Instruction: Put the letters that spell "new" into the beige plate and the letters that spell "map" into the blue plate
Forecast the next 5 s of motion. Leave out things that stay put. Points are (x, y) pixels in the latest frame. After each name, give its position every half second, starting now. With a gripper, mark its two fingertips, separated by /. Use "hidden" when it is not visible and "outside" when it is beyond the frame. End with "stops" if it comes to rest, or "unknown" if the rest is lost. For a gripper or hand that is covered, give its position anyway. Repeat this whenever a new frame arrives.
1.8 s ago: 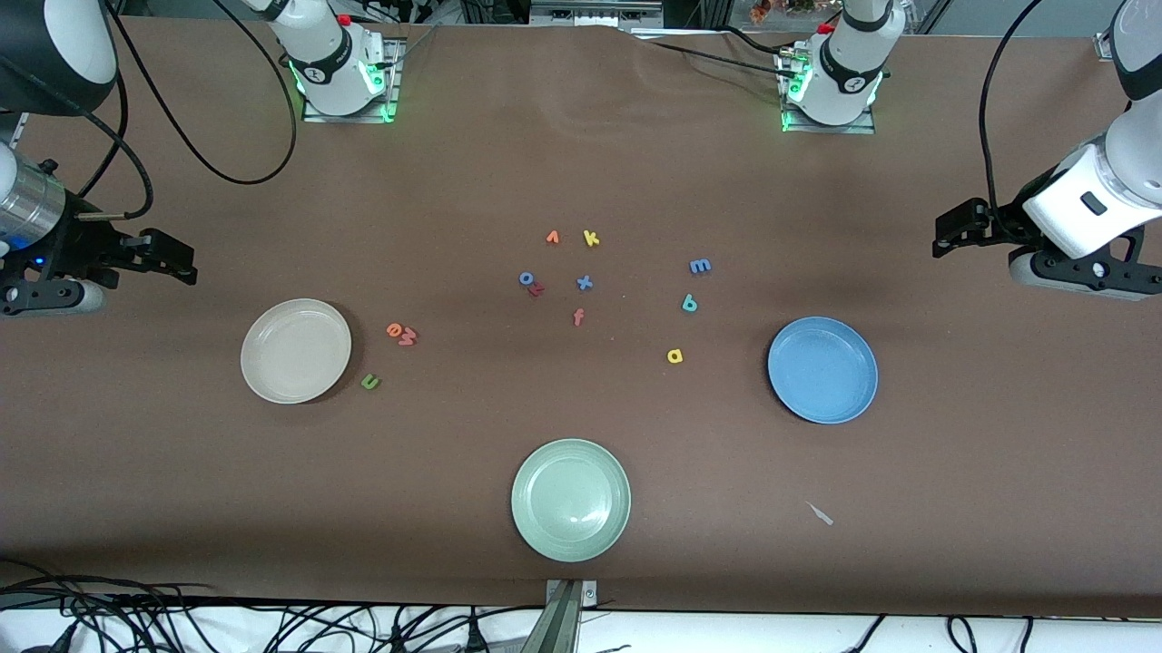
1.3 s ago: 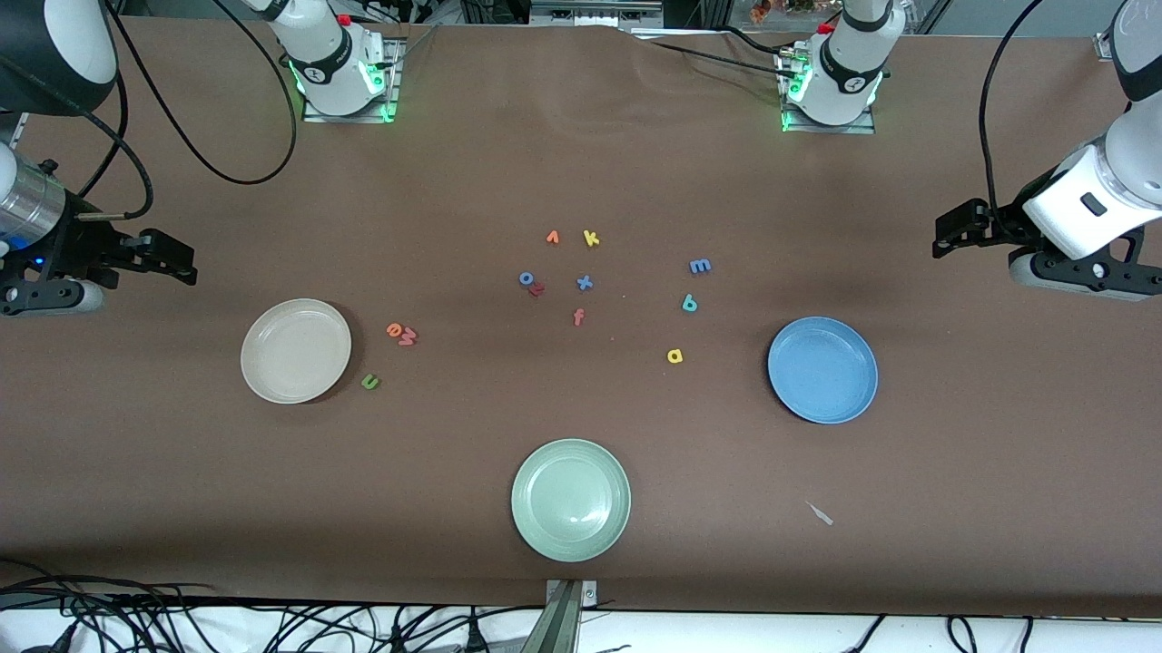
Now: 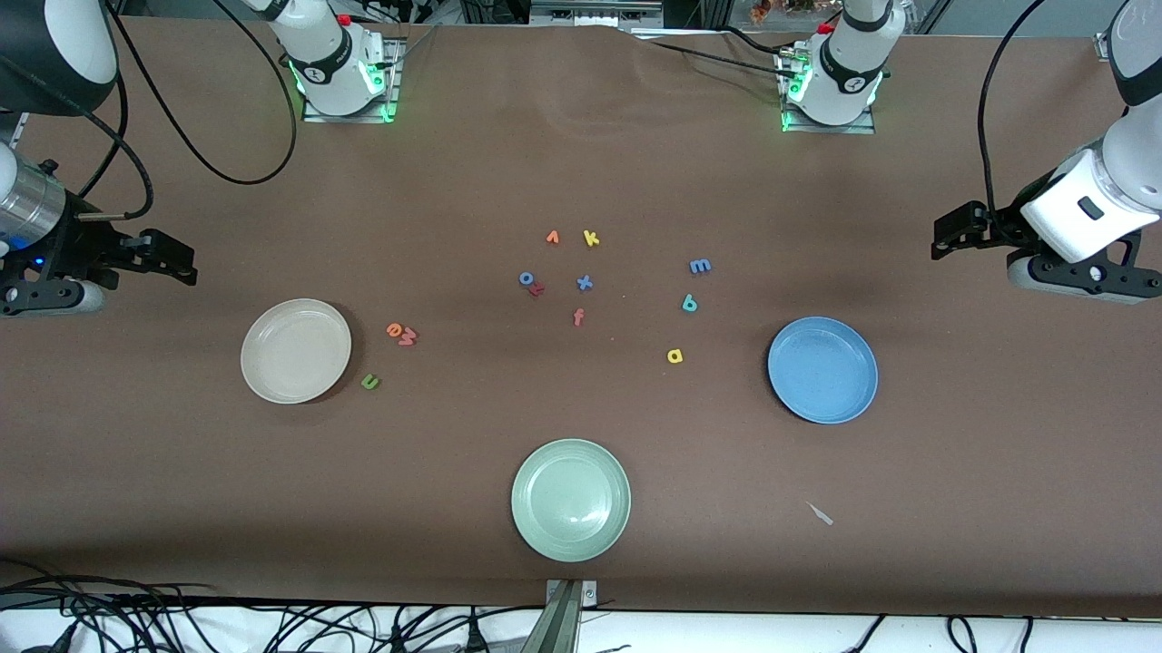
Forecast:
robot's left gripper: (936, 252)/(1005, 262) (936, 252)/(1005, 262) (935, 253)/(1004, 263) (934, 254)/(1003, 264) (923, 264)/(989, 275) (859, 308)/(917, 321) (721, 315)/(771, 333) (676, 313)/(724, 317) stops

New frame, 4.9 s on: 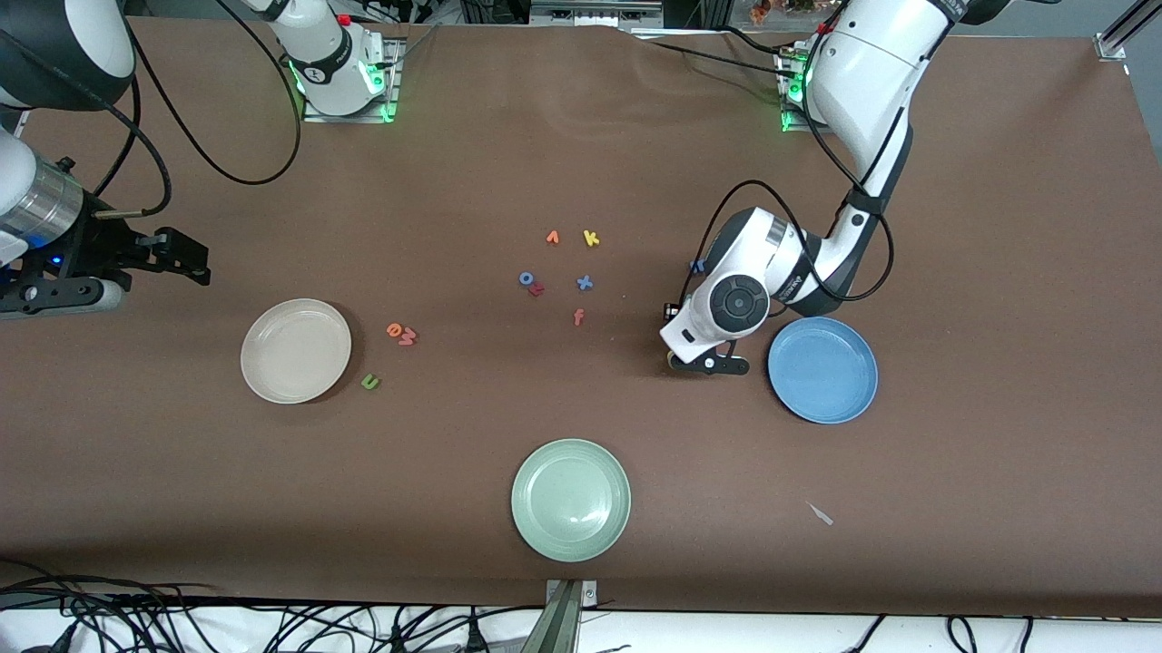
robot's left gripper: (678, 315)/(716, 318) (674, 297)/(712, 301) (673, 297)/(703, 300) (681, 299)/(697, 302) (699, 305)/(713, 307) (740, 314)/(754, 319) (813, 333)/(831, 342) (785, 322)/(827, 345) (714, 290)/(754, 319) (687, 249)/(716, 284) (696, 234)/(722, 269)

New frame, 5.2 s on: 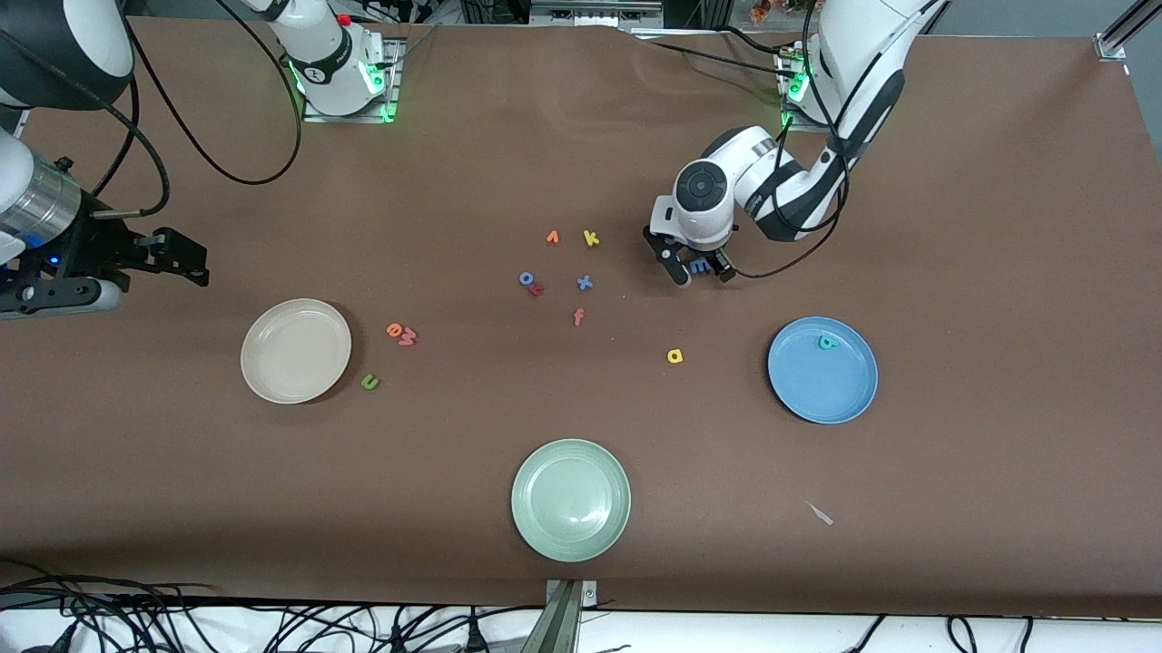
blue letter m: (699, 265) (699, 265) (699, 265) hidden hidden hidden (815, 379) stops
robot's left gripper: (695, 236)/(719, 271) (696, 245)/(715, 277) (699, 259)/(705, 270) (717, 295)/(725, 305) (796, 358)/(807, 367) (783, 353)/(816, 378) (691, 348)/(739, 365) (661, 356)/(708, 356) (650, 347)/(685, 347) (660, 350)/(684, 349) (667, 351)/(680, 351)
robot's right gripper: (131, 285)/(202, 279) (131, 285)/(203, 279) (133, 285)/(205, 279) (135, 285)/(206, 279) (141, 285)/(212, 279) (141, 285)/(212, 279) (140, 285)/(211, 279) (139, 288)/(210, 282) (129, 292)/(200, 286) (136, 293)/(207, 287) (195, 313)/(261, 304)

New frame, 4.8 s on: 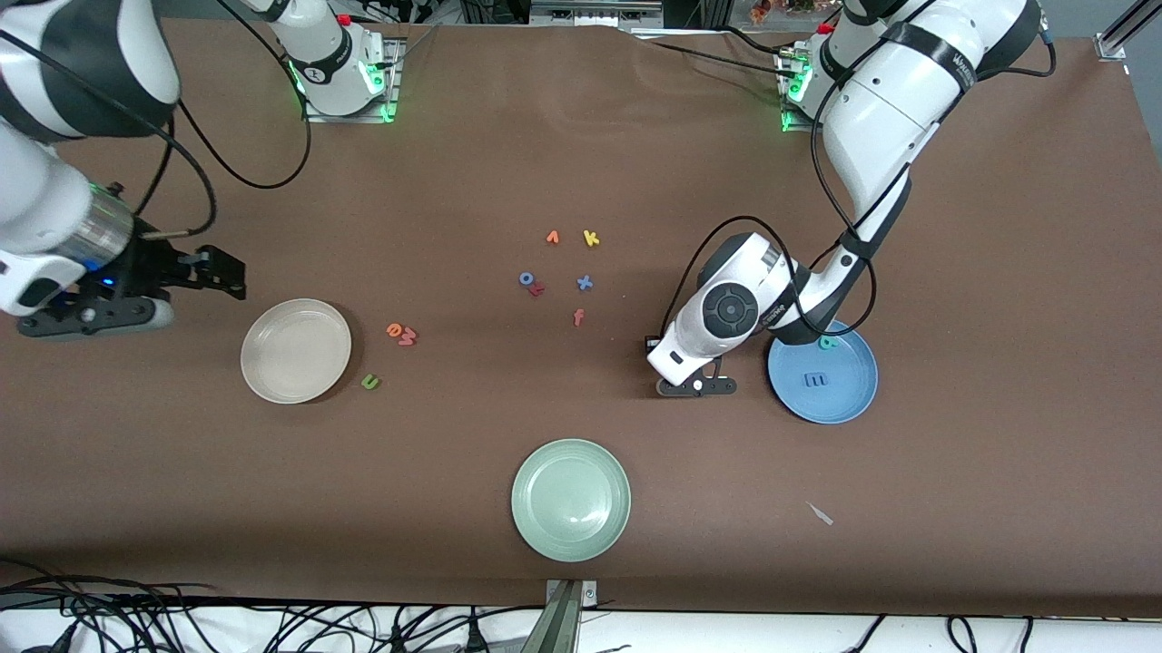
robot's left gripper: (666, 350)/(679, 350) (688, 358)/(702, 358) (788, 370)/(802, 373) (784, 361)/(816, 370) (812, 378)/(869, 392) (882, 331)/(948, 341) (962, 238)/(1035, 248) (947, 238)/(1018, 248) (946, 244)/(1017, 254) (960, 250)/(1033, 259) (953, 256)/(1025, 265)
robot's right gripper: (168, 300)/(237, 292) (213, 328)/(277, 318) (262, 364)/(317, 356) (306, 390)/(357, 383) (343, 389)/(390, 385) (349, 383)/(394, 381) (354, 377)/(395, 375) (361, 374)/(389, 373) (362, 374)/(388, 373) (360, 383)/(386, 381) (362, 386)/(386, 384)

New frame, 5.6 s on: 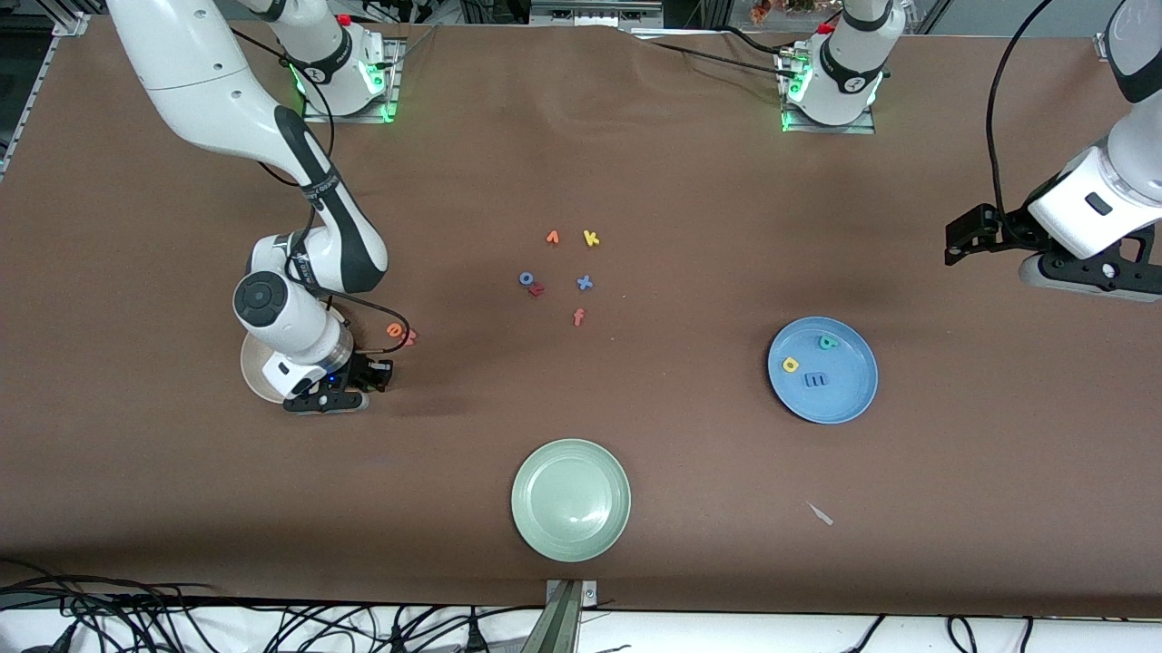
robot's right gripper: (367, 386)/(380, 386) (314, 375)/(328, 373) (293, 354)/(320, 350) (350, 343)/(384, 343) (368, 326)/(400, 327) (370, 321)/(401, 322) (372, 320)/(403, 321) (375, 324)/(407, 325) (381, 333)/(412, 334) (382, 330)/(407, 330) (387, 328)/(401, 328)

